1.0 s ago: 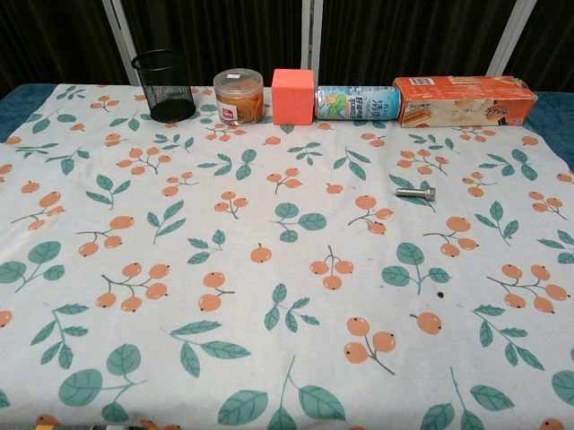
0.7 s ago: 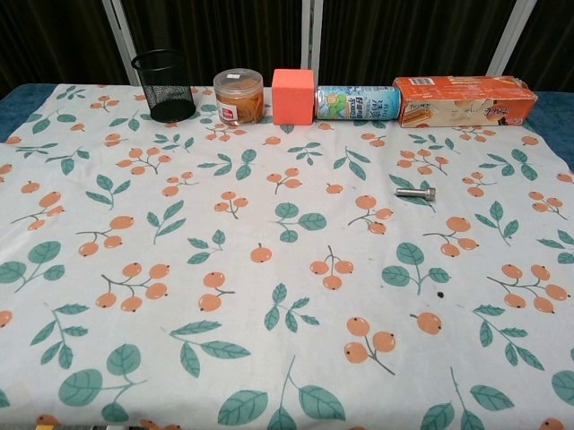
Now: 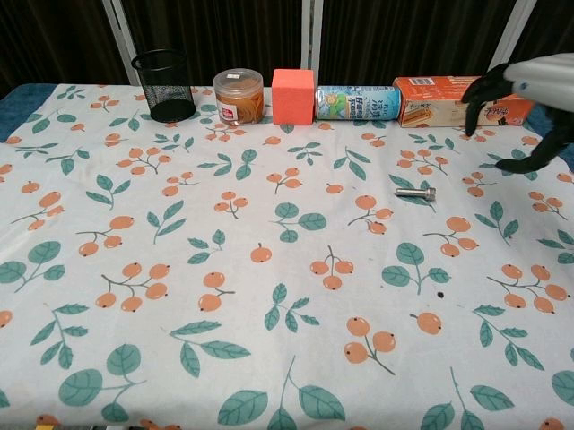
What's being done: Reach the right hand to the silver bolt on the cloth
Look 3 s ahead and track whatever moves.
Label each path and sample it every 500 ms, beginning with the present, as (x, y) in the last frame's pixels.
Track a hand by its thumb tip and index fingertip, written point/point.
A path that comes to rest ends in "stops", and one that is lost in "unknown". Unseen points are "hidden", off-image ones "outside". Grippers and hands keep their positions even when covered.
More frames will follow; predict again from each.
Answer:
silver bolt: (416, 193) (416, 193) (416, 193) (414, 188) (423, 181) (426, 195) (427, 196)
right robot hand: (498, 165)/(469, 134) (415, 193)/(400, 175) (408, 201)/(398, 187) (400, 194)/(398, 185) (425, 178)/(420, 167) (430, 192)/(423, 181) (435, 185)/(416, 159)

